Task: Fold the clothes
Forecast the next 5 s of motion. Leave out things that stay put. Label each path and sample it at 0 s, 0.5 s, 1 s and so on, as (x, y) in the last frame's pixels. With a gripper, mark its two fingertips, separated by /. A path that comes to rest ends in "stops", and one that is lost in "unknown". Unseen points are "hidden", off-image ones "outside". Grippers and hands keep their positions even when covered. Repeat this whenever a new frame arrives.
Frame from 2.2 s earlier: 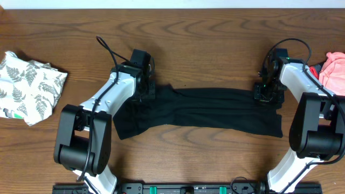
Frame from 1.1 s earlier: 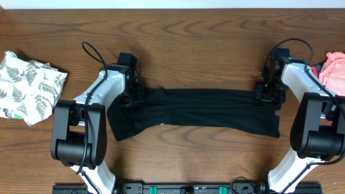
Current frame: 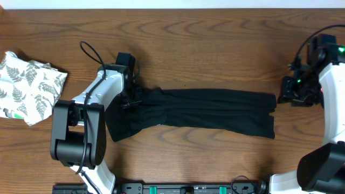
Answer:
robot's right gripper: (279, 101)/(291, 103) (255, 111)/(266, 113) (251, 117)/(262, 120) (248, 112)/(258, 114) (247, 103)/(259, 105) (279, 101)/(292, 112) (260, 117)/(271, 128) (261, 109)/(270, 121) (262, 96)/(271, 109) (261, 95)/(266, 102) (262, 102)/(262, 102)

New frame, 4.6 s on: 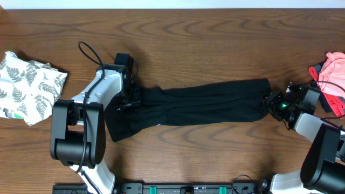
black garment: (185, 107) (186, 108) (193, 107) (200, 107) (198, 108) (190, 109) (188, 109) (190, 109) (197, 108) (201, 108) (201, 108)
robot's left gripper: (130, 101)/(140, 100) (130, 102)/(140, 100) (134, 103)/(157, 102) (131, 82)/(157, 80) (131, 82)/(157, 81) stops
robot's right gripper: (261, 98)/(264, 102) (264, 103)/(264, 103) (288, 93)/(288, 93) (296, 102)/(296, 102) (292, 95)/(292, 95) (252, 86)/(252, 86) (235, 85)/(235, 85) (246, 92)/(246, 92) (280, 110)/(281, 111) (292, 117)/(297, 121) (284, 90)/(294, 97)

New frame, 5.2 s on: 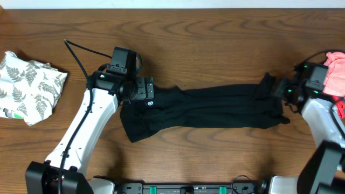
black garment: (201, 108) (201, 108) (201, 108) (200, 109) (199, 110) (199, 110) (199, 110) (200, 110) (200, 109) (215, 108) (222, 107)
robot's right gripper: (275, 84)/(286, 90) (266, 88)/(271, 90) (269, 94)/(269, 94) (273, 105)/(273, 105) (274, 108)/(283, 113) (286, 114)/(297, 127) (274, 111)/(282, 125) (271, 106)/(276, 118) (277, 112)/(277, 112) (304, 93)/(304, 93) (290, 81)/(290, 81)

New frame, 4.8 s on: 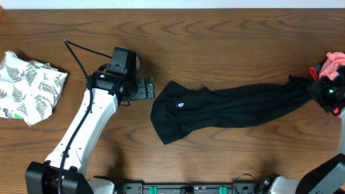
black garment: (225, 107) (218, 108) (211, 108) stops
robot's left gripper: (130, 85)/(156, 84) (130, 86)/(156, 84) (130, 87)/(156, 86) (130, 87)/(156, 86) (130, 87)/(156, 86) (130, 87)/(156, 86) (130, 87)/(156, 86) (130, 87)/(156, 86) (130, 87)/(156, 86) (130, 87)/(156, 86) (141, 88)/(166, 88)
robot's right gripper: (311, 87)/(311, 87) (240, 89)/(240, 89) (222, 108)/(222, 108) (225, 111)/(227, 110) (219, 94)/(246, 85) (222, 85)/(247, 77) (219, 90)/(237, 84) (227, 89)/(227, 89) (232, 82)/(232, 82) (235, 95)/(236, 95) (235, 93)/(236, 93)

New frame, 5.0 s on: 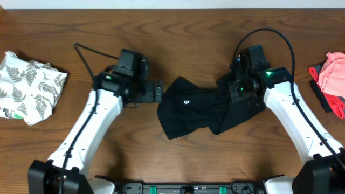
black garment: (209, 106) (209, 106) (208, 104) (202, 101) (190, 93) (190, 93) (190, 93) (188, 93) (187, 93) (195, 95) (202, 97)
robot's left gripper: (141, 88)/(166, 88) (168, 105)/(190, 109) (172, 101)/(194, 105) (146, 90)/(168, 88) (129, 89)/(151, 84) (130, 89)/(151, 84) (130, 89)/(151, 84) (130, 89)/(151, 84) (130, 89)/(151, 84) (129, 92)/(151, 87) (123, 90)/(147, 85)
robot's right gripper: (235, 93)/(236, 93) (234, 93)/(236, 92) (236, 93)/(237, 93) (288, 91)/(296, 94) (284, 88)/(296, 93) (224, 90)/(237, 86) (184, 97)/(195, 87) (184, 99)/(187, 96) (223, 83)/(225, 82) (272, 96)/(273, 96) (287, 109)/(290, 110)

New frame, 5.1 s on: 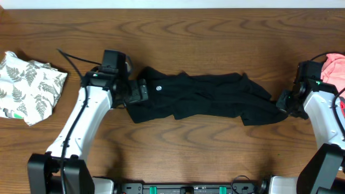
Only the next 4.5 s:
black garment: (204, 97) (204, 97) (204, 97) (204, 97) (204, 97) (205, 98) (205, 98) (205, 98) (200, 94) (196, 91)
robot's left gripper: (128, 93)/(152, 88) (154, 99)/(175, 90) (158, 103)/(174, 94) (161, 100)/(174, 93) (166, 91)/(173, 88) (159, 96)/(171, 90) (159, 94)/(171, 88) (164, 90)/(167, 89) (161, 65)/(161, 65) (133, 56)/(143, 48)

